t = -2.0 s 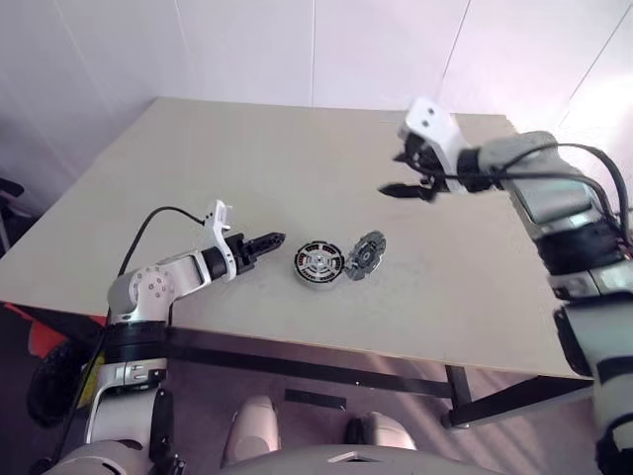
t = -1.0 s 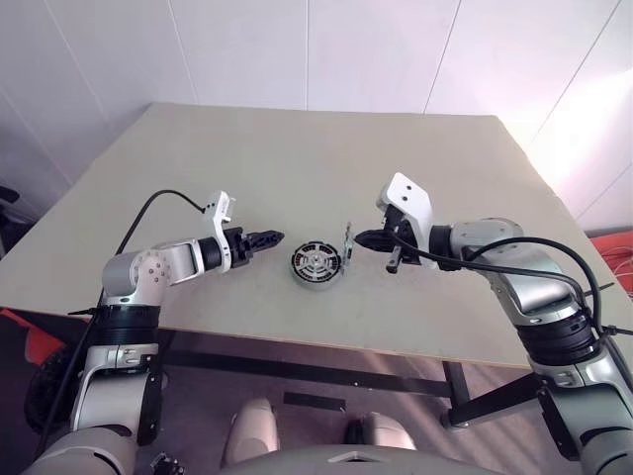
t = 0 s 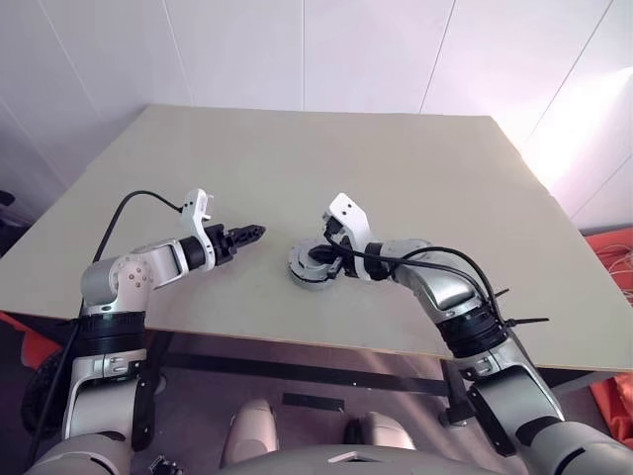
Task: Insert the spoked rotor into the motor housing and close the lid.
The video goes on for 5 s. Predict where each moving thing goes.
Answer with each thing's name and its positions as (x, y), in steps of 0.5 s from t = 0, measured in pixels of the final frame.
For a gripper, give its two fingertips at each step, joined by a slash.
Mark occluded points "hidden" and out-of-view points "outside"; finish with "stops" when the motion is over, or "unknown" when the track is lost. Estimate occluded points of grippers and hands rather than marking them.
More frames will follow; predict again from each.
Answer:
right gripper: (308, 253)/(311, 249) (311, 249)/(314, 245) (300, 249)/(305, 238) (296, 260)/(310, 230) (294, 266)/(311, 233) (294, 269)/(309, 238) (295, 270)/(309, 241) stops

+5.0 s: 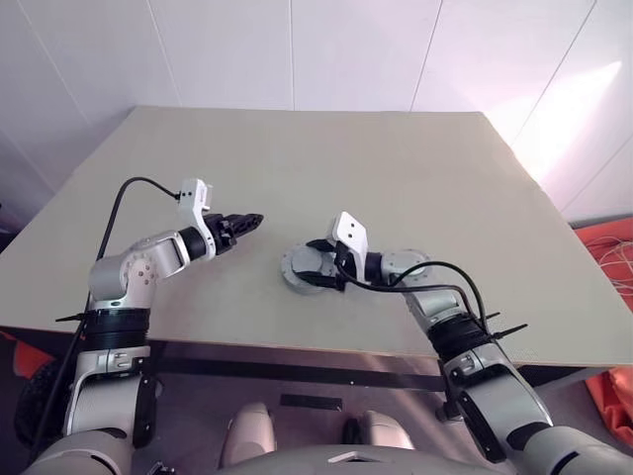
left gripper: (264, 216)/(261, 221) (285, 228)/(282, 233) (310, 241)/(306, 246) (313, 257)/(309, 261) (310, 259)/(306, 263) (308, 259)/(304, 263) (307, 257)/(303, 262) (307, 257)/(303, 261) (307, 257)/(303, 261) (305, 256)/(301, 261) (303, 253)/(298, 259)
right gripper: (294, 273)/(305, 243) (295, 274)/(306, 244) (296, 275)/(307, 244) (296, 275)/(307, 245) (296, 275)/(307, 245) (298, 273)/(309, 241) (313, 264)/(325, 234) (367, 236)/(377, 238) (348, 265)/(367, 278) (311, 260)/(330, 278) (301, 252)/(322, 273)

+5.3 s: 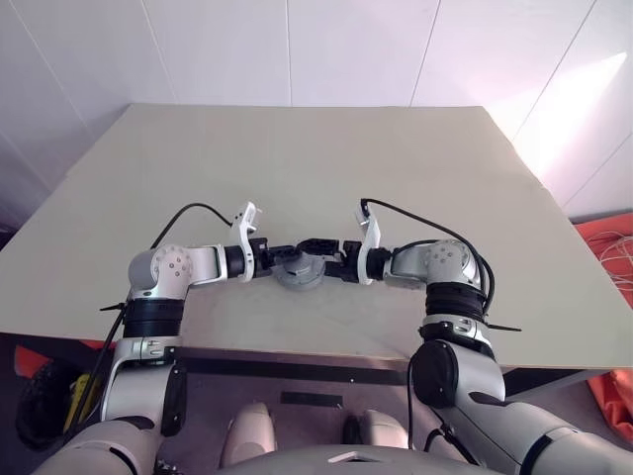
round grey motor housing: (299, 266) (295, 265) (290, 258) (288, 240) (296, 205) (294, 188) (283, 189) (276, 195) (263, 197) (226, 206) (189, 214)
grey housing lid: (299, 262) (295, 261) (290, 253) (287, 234) (295, 200) (294, 182) (283, 183) (276, 188) (263, 191) (226, 200) (188, 209)
left gripper: (302, 250)/(296, 258) (300, 246)/(293, 255) (294, 233)/(286, 243) (273, 201)/(267, 211) (240, 188)/(236, 197) (240, 187)/(238, 207) (256, 179)/(258, 212) (266, 175)/(266, 213) (254, 182)/(251, 209) (217, 191)/(216, 213) (179, 201)/(181, 218)
right gripper: (296, 246)/(316, 269) (298, 250)/(314, 267) (296, 246)/(311, 260) (295, 228)/(309, 247) (305, 195)/(314, 217) (305, 178)/(313, 202) (295, 178)/(303, 204) (288, 183)/(298, 208) (291, 182)/(302, 206) (301, 180)/(311, 202) (311, 178)/(321, 199)

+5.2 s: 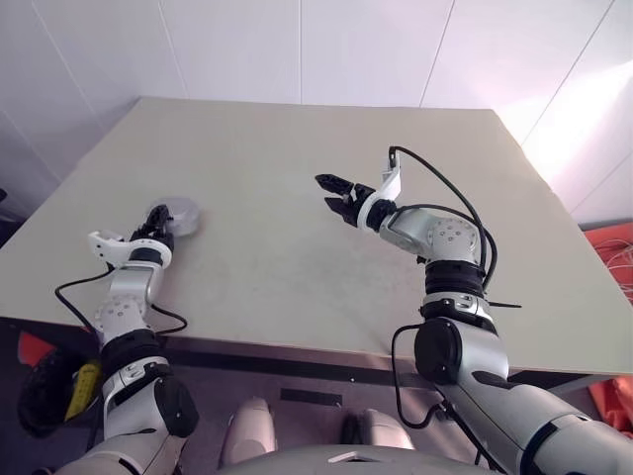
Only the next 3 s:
round grey motor housing: (174, 218) (174, 225) (164, 231) (137, 243) hidden (167, 231) (167, 231)
grey housing lid: (173, 213) (173, 220) (163, 227) (136, 238) hidden (166, 226) (166, 226)
left gripper: (164, 205)/(167, 220) (164, 210)/(166, 226) (143, 211)/(148, 231) (108, 228)/(128, 238) (211, 161)/(245, 169) (284, 218)/(309, 237) (289, 220)/(314, 240)
right gripper: (315, 177)/(324, 198) (313, 179)/(323, 200) (310, 184)/(320, 205) (314, 190)/(325, 205) (338, 211)/(352, 196) (370, 234)/(387, 214) (378, 229)/(396, 208)

